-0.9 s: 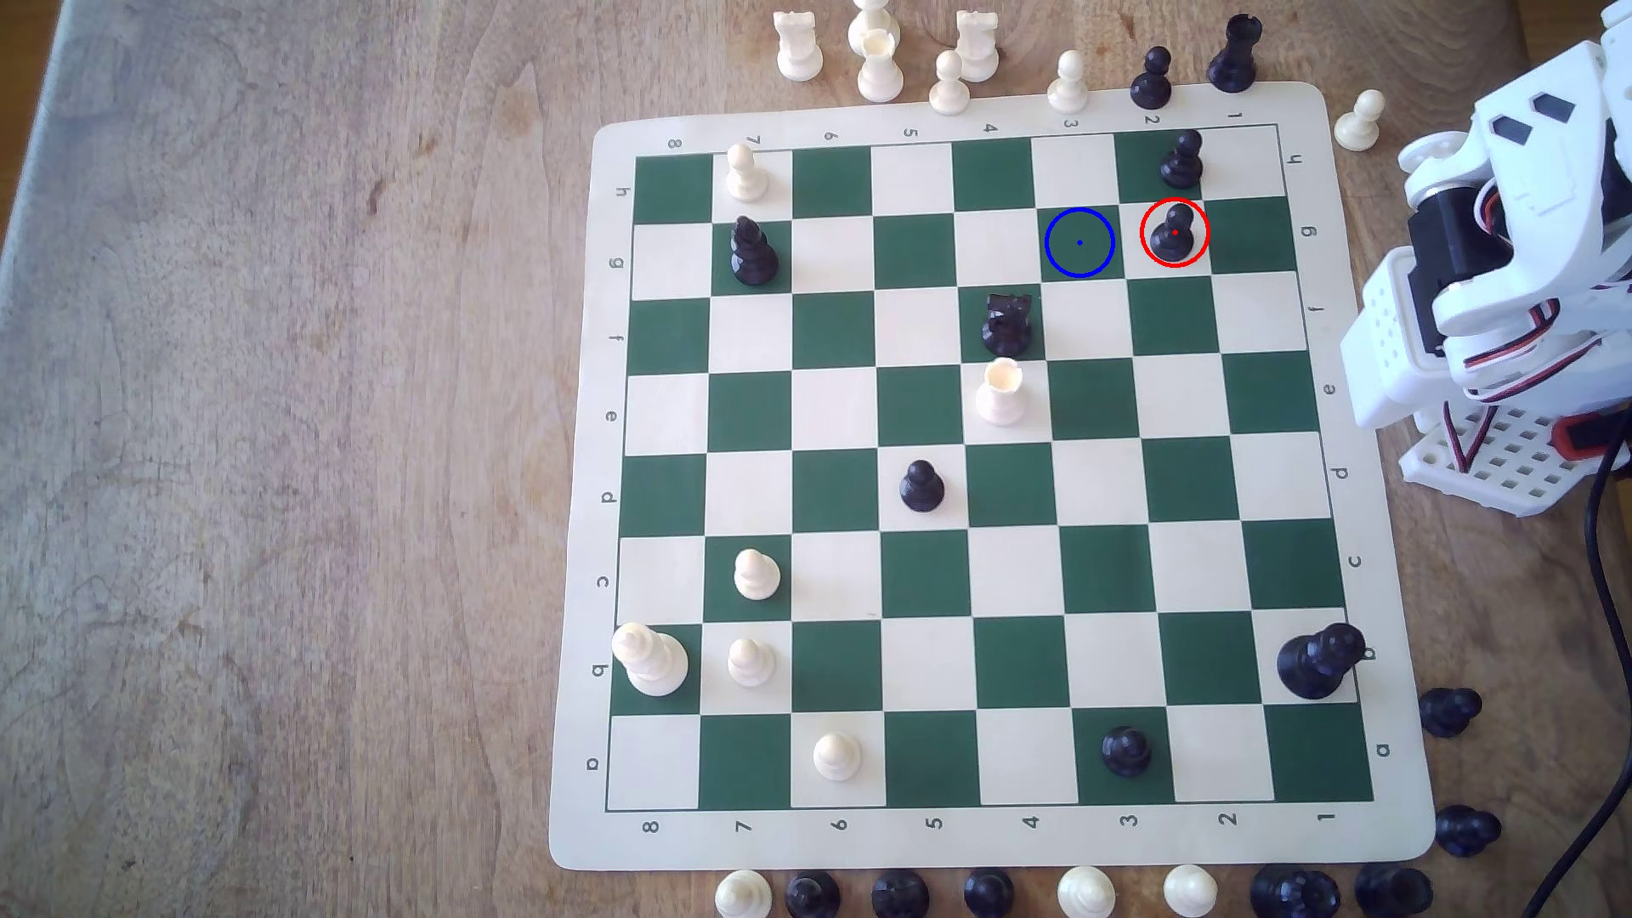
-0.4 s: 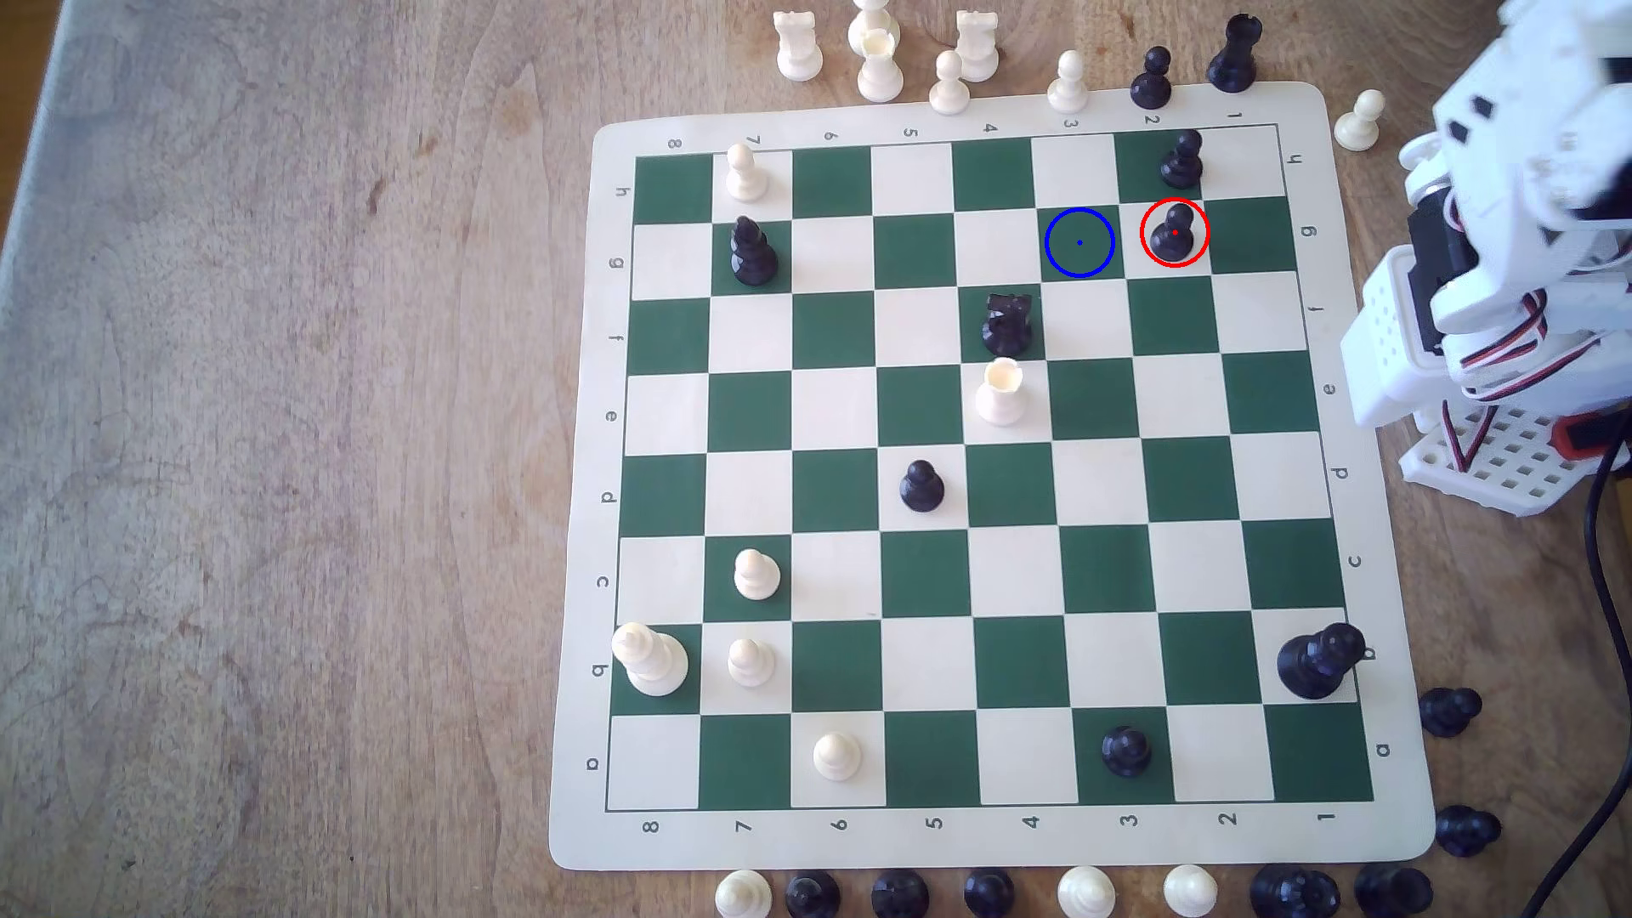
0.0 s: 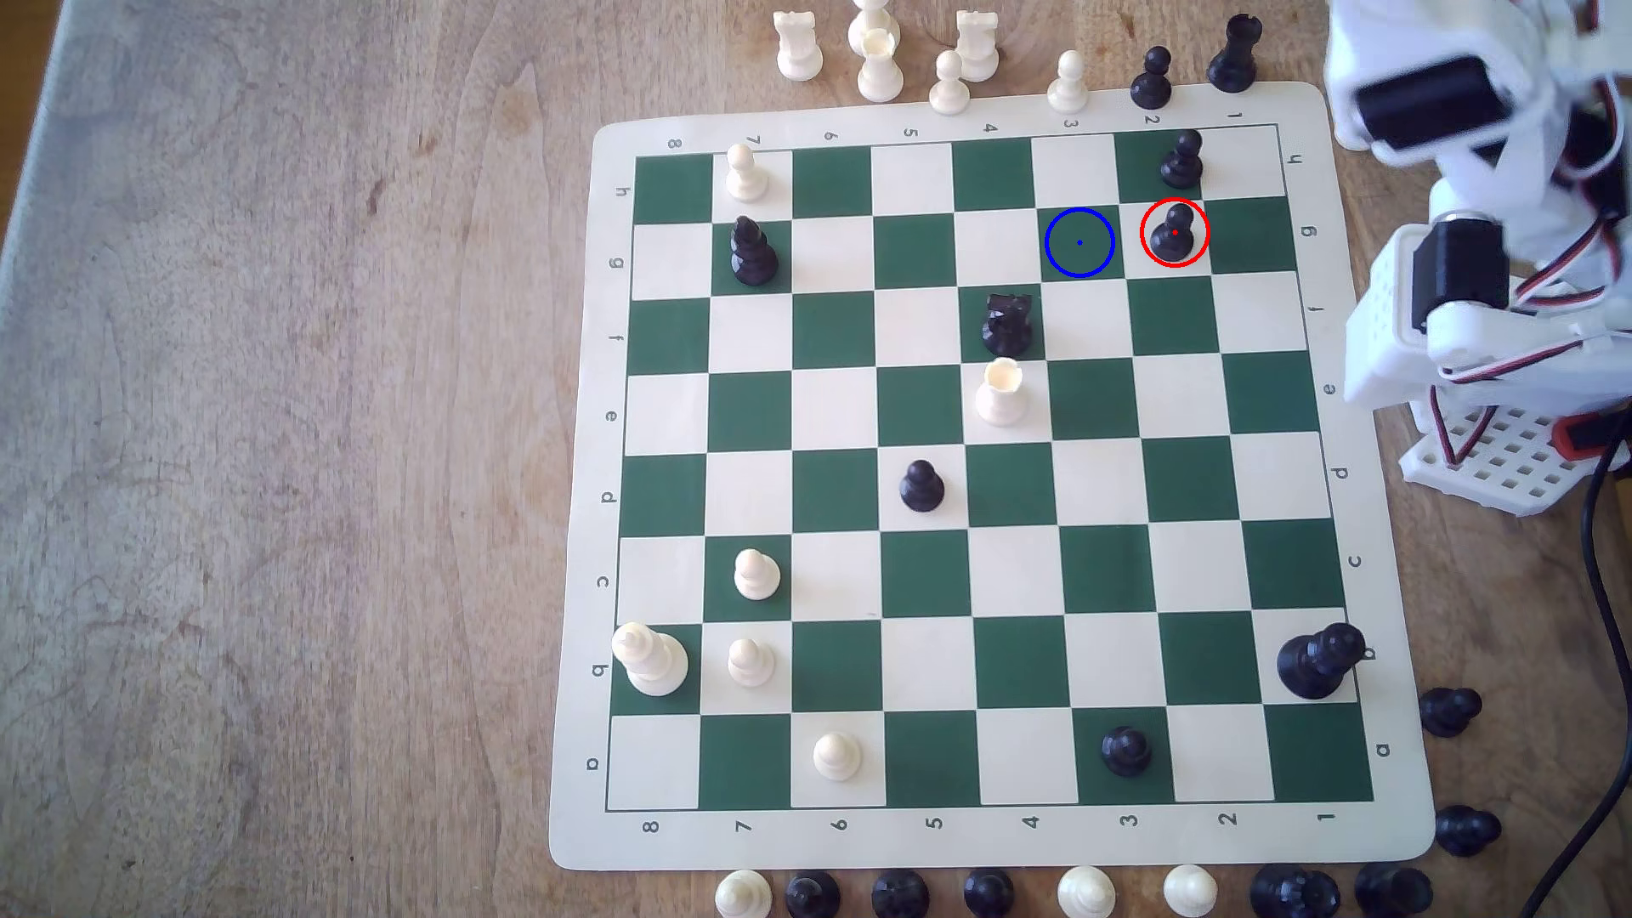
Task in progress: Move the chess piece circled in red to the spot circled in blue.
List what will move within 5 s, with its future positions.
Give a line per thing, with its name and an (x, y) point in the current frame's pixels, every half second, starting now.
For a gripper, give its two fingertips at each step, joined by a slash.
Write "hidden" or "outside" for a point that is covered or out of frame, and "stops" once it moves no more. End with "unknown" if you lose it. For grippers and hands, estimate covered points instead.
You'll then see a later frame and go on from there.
gripper: outside outside (1220, 114)/(1241, 87) (1225, 180)/(1254, 143) (1172, 197)/(1194, 169) (1161, 218)/(1176, 197) (1160, 227)/(1176, 204) (1154, 233)/(1171, 210) (1154, 238)/(1165, 221) (1168, 248)/(1176, 235) (1141, 208)/(1149, 194)

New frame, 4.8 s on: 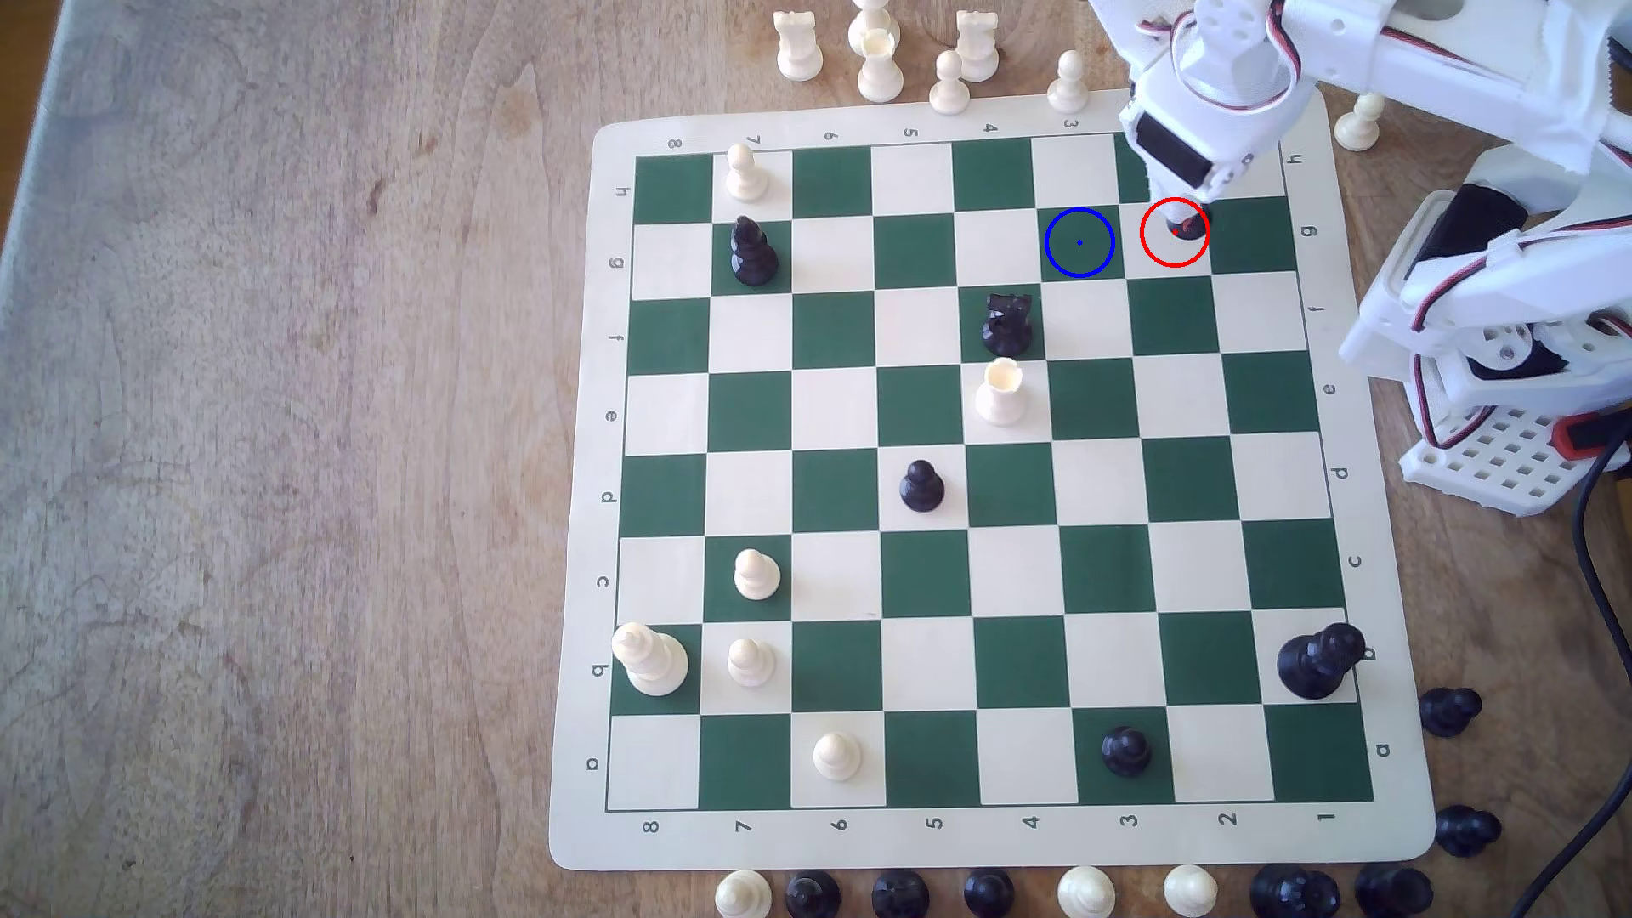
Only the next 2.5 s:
black pawn: (1186, 212) (1143, 221) (1100, 230) (1067, 238) stops
gripper: (1172, 218)/(1181, 205) (1091, 219)/(1098, 206) (1058, 237)/(1064, 223) (1049, 241)/(1056, 228) (1056, 246)/(1062, 233) (1065, 249)/(1071, 235)

